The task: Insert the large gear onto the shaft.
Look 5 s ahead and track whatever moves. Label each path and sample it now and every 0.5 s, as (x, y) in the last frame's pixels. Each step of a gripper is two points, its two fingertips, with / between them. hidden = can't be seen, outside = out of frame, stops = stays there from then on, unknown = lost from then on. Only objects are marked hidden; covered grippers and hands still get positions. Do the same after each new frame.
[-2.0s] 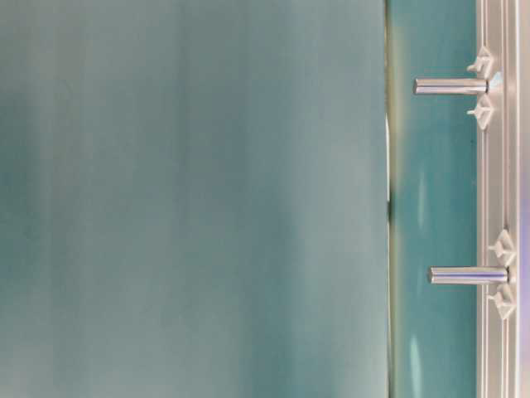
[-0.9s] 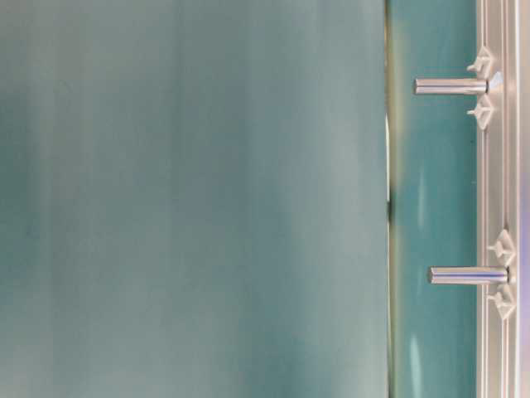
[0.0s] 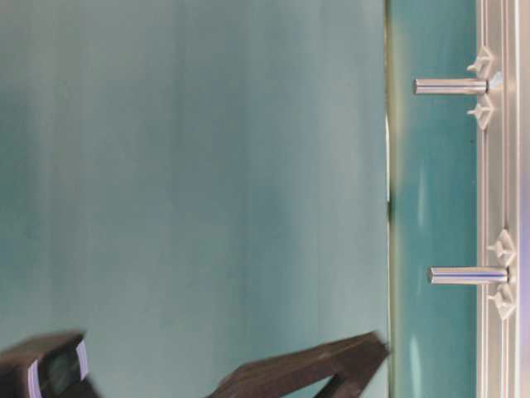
robot's left gripper: (346, 349)/(346, 352) (453, 314)/(455, 316) outside outside outside outside outside outside outside outside outside

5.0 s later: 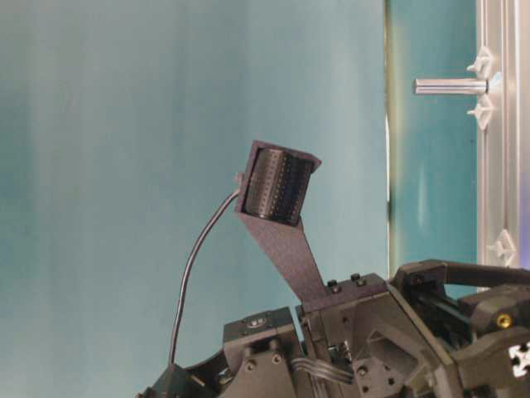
large blue gear: hidden hidden hidden hidden hidden (528, 297) (457, 258) (343, 199) (335, 136) (367, 109) (396, 86)
robot's left gripper: outside outside outside outside outside (517, 291)/outside (390, 232)/(432, 263) (298, 187)/(316, 200) (287, 127)/(304, 129) (317, 84)/(340, 79) (349, 78)/(378, 71)

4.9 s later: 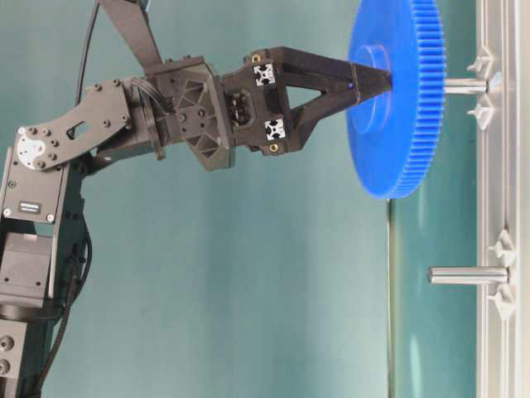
large blue gear: (396, 85) (404, 85) (416, 83) (418, 83) (417, 83) (417, 82) (417, 82) (418, 82) (429, 84) (470, 85) (473, 85)
robot's left gripper: (350, 79)/(379, 71) (351, 79)/(380, 71) (372, 75)/(404, 67) (369, 79)/(399, 69) (369, 78)/(400, 68) (367, 73)/(398, 61) (366, 72)/(397, 59) (367, 72)/(398, 61) (365, 75)/(401, 61) (368, 76)/(406, 63) (361, 72)/(397, 58)

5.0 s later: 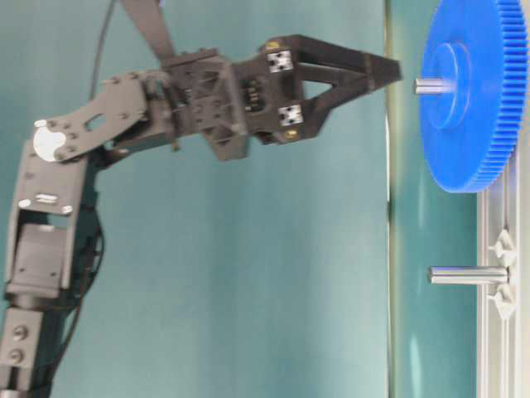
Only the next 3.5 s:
robot's left gripper: (358, 72)/(394, 59) (319, 77)/(347, 64) (264, 63)/(281, 47) (261, 62)/(277, 44) (263, 67)/(278, 48) (266, 74)/(281, 54) stops

